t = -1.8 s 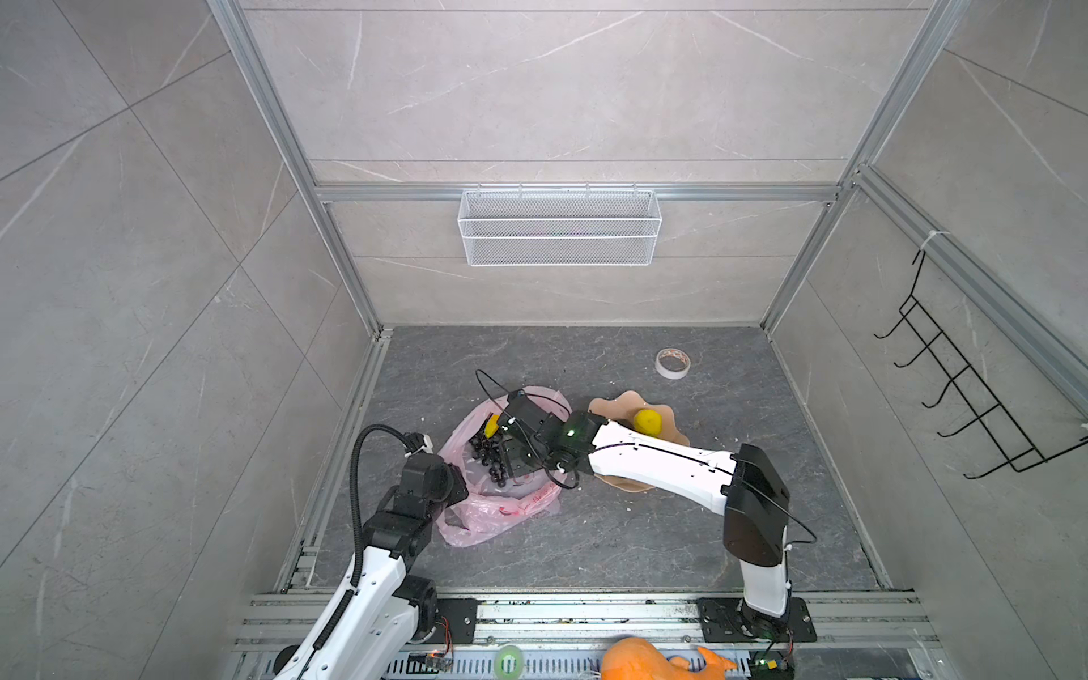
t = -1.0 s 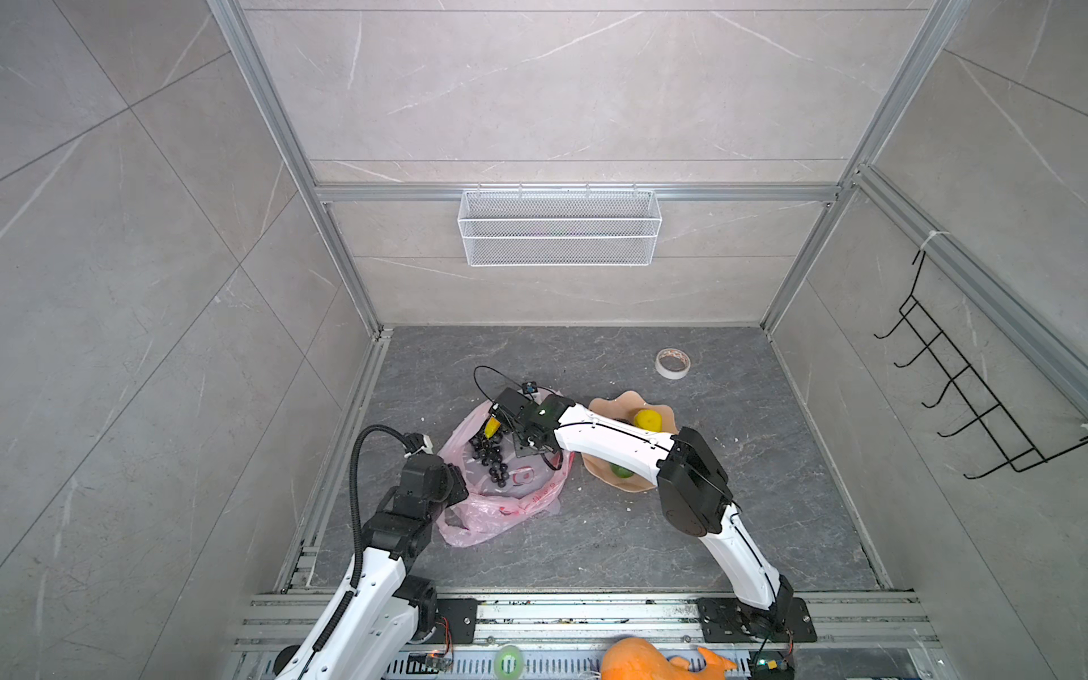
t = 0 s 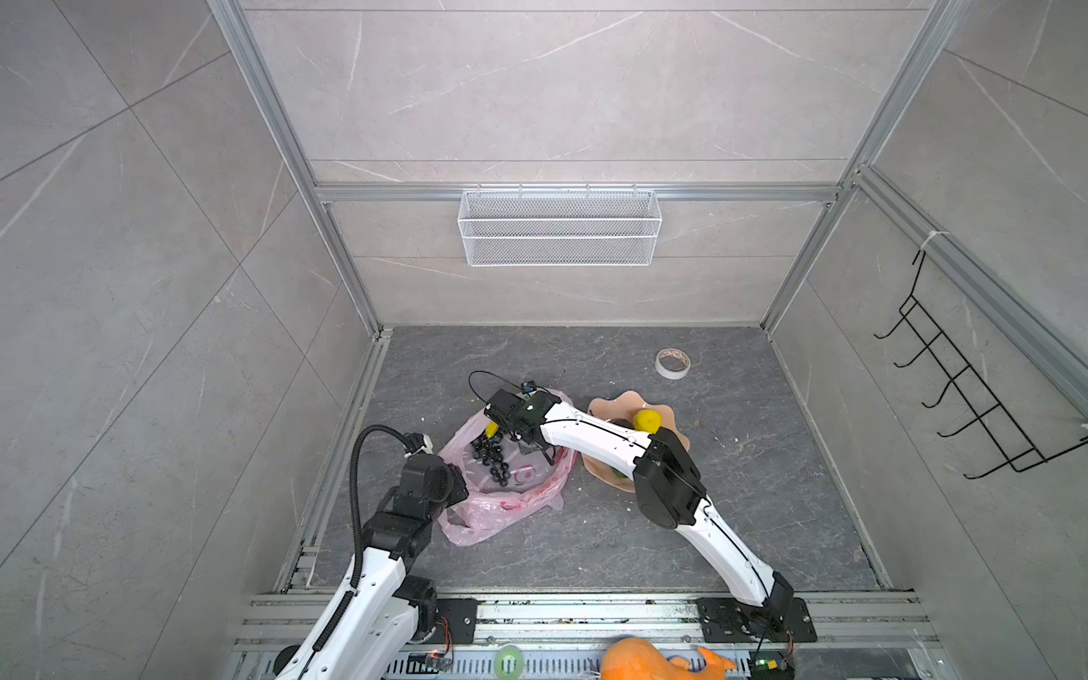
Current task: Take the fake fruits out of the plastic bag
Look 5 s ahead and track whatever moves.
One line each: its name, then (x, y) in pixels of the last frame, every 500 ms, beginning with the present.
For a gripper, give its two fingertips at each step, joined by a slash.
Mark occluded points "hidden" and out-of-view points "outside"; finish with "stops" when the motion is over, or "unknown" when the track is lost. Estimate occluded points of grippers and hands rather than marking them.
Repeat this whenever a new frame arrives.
right gripper: (512, 439)/(529, 445) (508, 442)/(525, 449) (507, 444)/(524, 450) (507, 444)/(522, 450) (515, 448)/(530, 456) (535, 460)/(550, 468) (576, 464)/(592, 472) (587, 461)/(606, 470) (587, 461)/(607, 468) (587, 461)/(607, 467) (573, 458)/(595, 466)

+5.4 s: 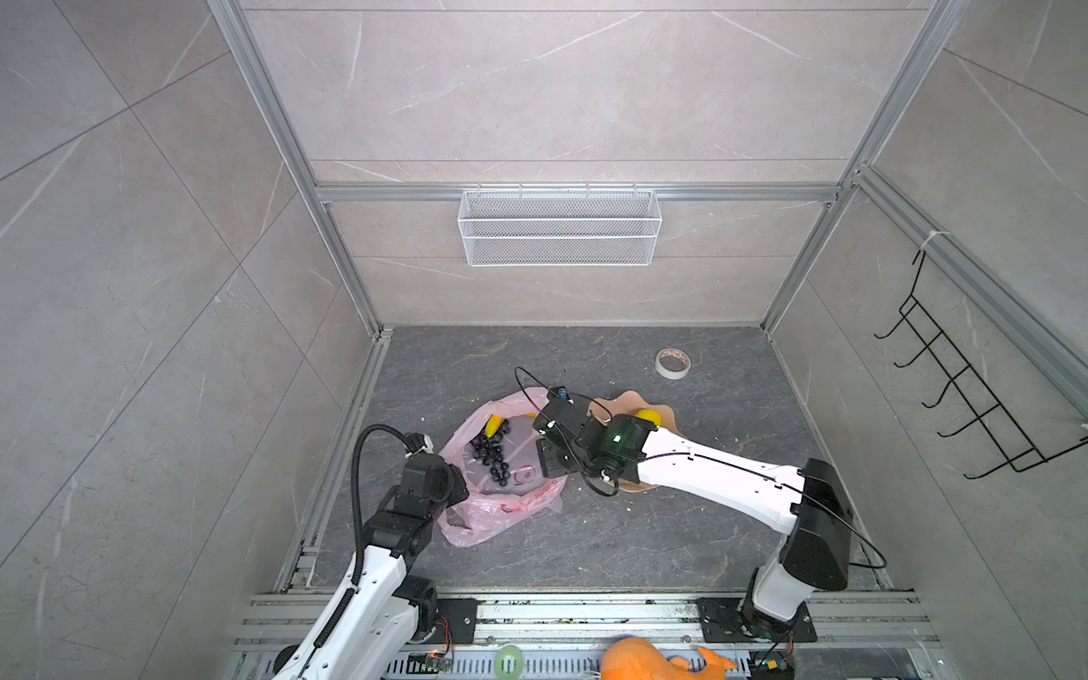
yellow fake banana: (507, 422) (507, 422) hidden hidden hidden hidden hidden hidden hidden hidden (505, 459)
right gripper: (541, 467)/(559, 476) (500, 457)/(519, 464) (480, 448)/(500, 453) (476, 439)/(496, 442) (490, 442)/(508, 447) (491, 438)/(507, 442) (491, 437)/(506, 441) (491, 447)/(505, 451) (493, 455)/(507, 459) (499, 462)/(511, 462) (504, 469)/(516, 465)

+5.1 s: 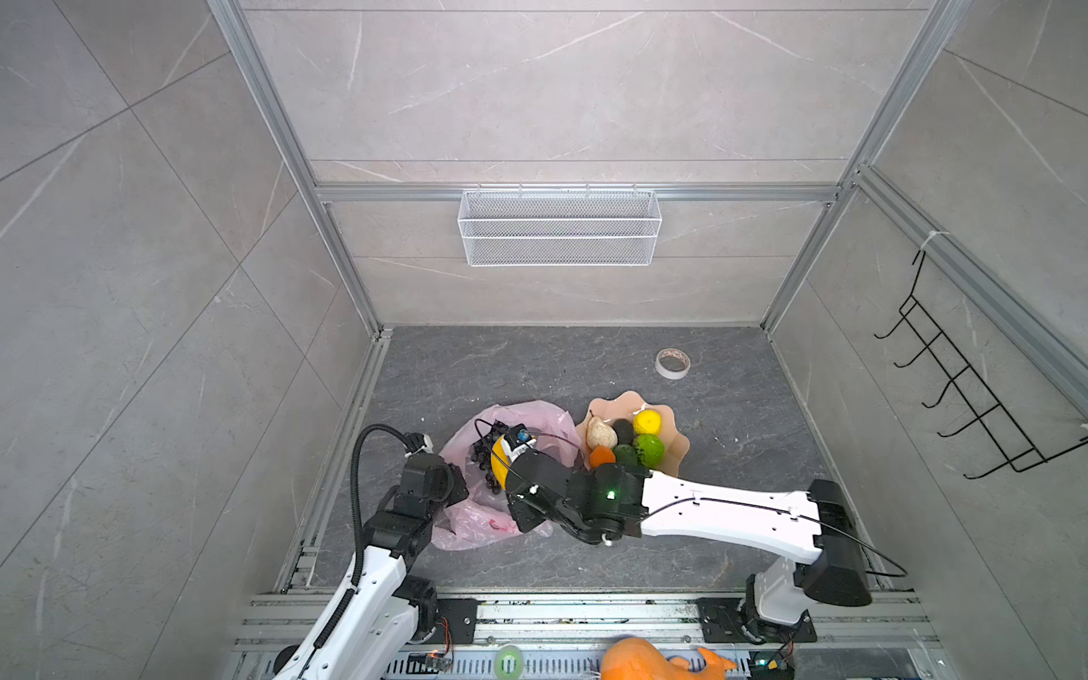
yellow fake banana: (505, 459) (580, 437) (639, 416) (629, 403) hidden hidden (627, 413) stops
right gripper: (505, 471)/(517, 466) (572, 447)/(585, 443) (623, 427)/(636, 423) (612, 420)/(624, 416) (610, 419)/(623, 413) (602, 424)/(621, 418) (568, 451)/(587, 456) (511, 481)/(530, 486) (489, 470)/(509, 474) (474, 460)/(496, 465) (474, 454)/(497, 457)

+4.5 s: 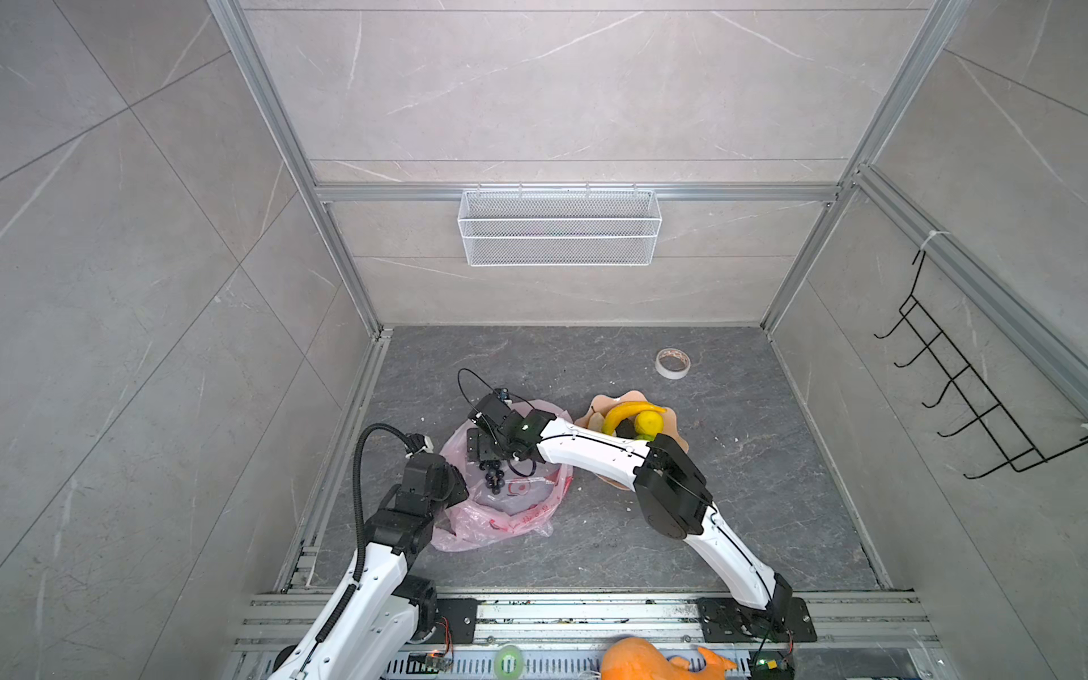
bunch of dark fake grapes: (491, 454) (491, 452) (493, 448) (493, 447) (493, 449) (496, 450) (498, 449) (502, 454) (517, 469) (562, 471) (634, 465)
right gripper: (473, 459)/(495, 464) (474, 453)/(498, 457) (478, 449)/(501, 452) (481, 450)/(501, 452) (483, 454)/(500, 456) (486, 454)/(498, 455) (488, 451)/(498, 452) (490, 455)/(500, 457) (505, 469)/(515, 471) (552, 469)/(563, 473) (626, 462)/(636, 465)

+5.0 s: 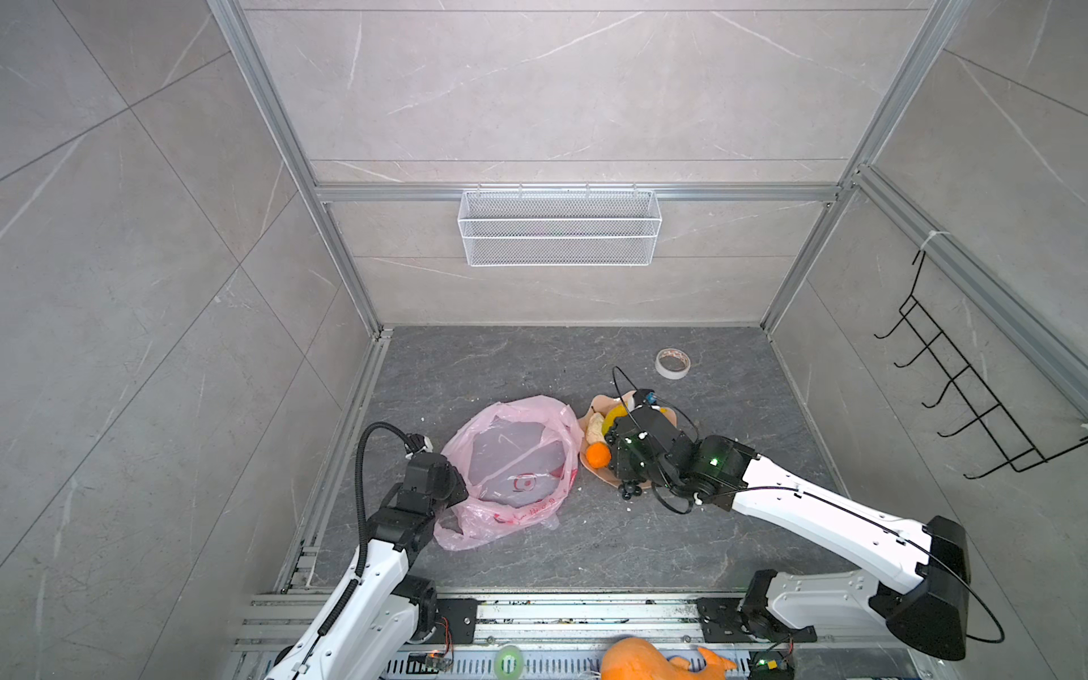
pink plastic bag: (508, 473) (508, 473) (508, 473) (508, 473) (508, 473) (508, 473) (508, 473) (508, 473) (508, 473) (506, 466) (510, 437)
bunch of dark fake grapes: (632, 466) (658, 457) stops
left gripper: (457, 483)/(462, 488) (457, 483)/(462, 488) (457, 483)/(462, 488) (457, 483)/(462, 488) (457, 483)/(462, 488) (457, 483)/(462, 488) (457, 483)/(462, 488) (457, 483)/(462, 488) (457, 483)/(462, 488) (460, 466)/(465, 472) (471, 405)/(476, 410)
right gripper: (624, 462)/(634, 466) (649, 456)/(660, 459) (648, 452)/(658, 456) (644, 452)/(655, 456) (645, 454)/(655, 458) (646, 454)/(660, 459) (649, 454)/(666, 461) (654, 456)/(671, 464) (652, 456)/(669, 464) (657, 454)/(672, 467) (678, 444)/(677, 469)

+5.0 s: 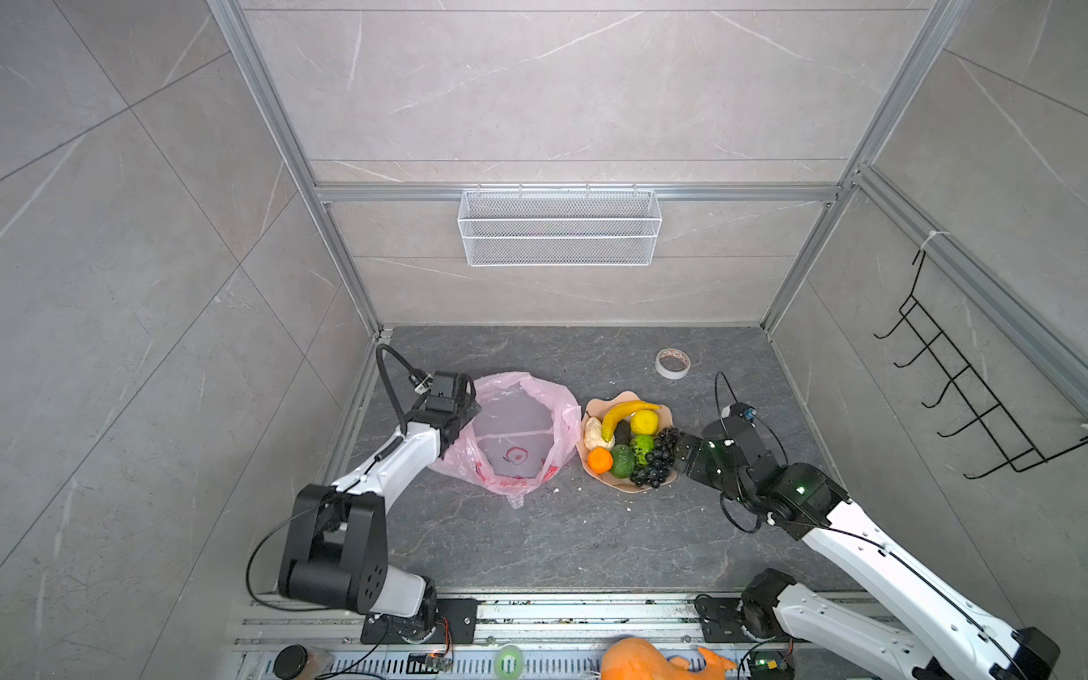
pink plastic bag: (510, 437) (539, 374) (563, 362) (549, 360) (551, 358) (575, 358) stops
left gripper: (471, 405)/(476, 410) (501, 325)/(507, 330) (537, 309)/(542, 314) (511, 312)/(516, 317) (504, 322)/(510, 327) (527, 315)/(536, 322) (526, 325)/(541, 338) (547, 403)/(559, 419) (566, 424)/(574, 439) (574, 426)/(579, 438) (576, 427)/(580, 437)
right gripper: (678, 444)/(677, 469) (690, 459)/(685, 484) (690, 464)/(687, 490) stops

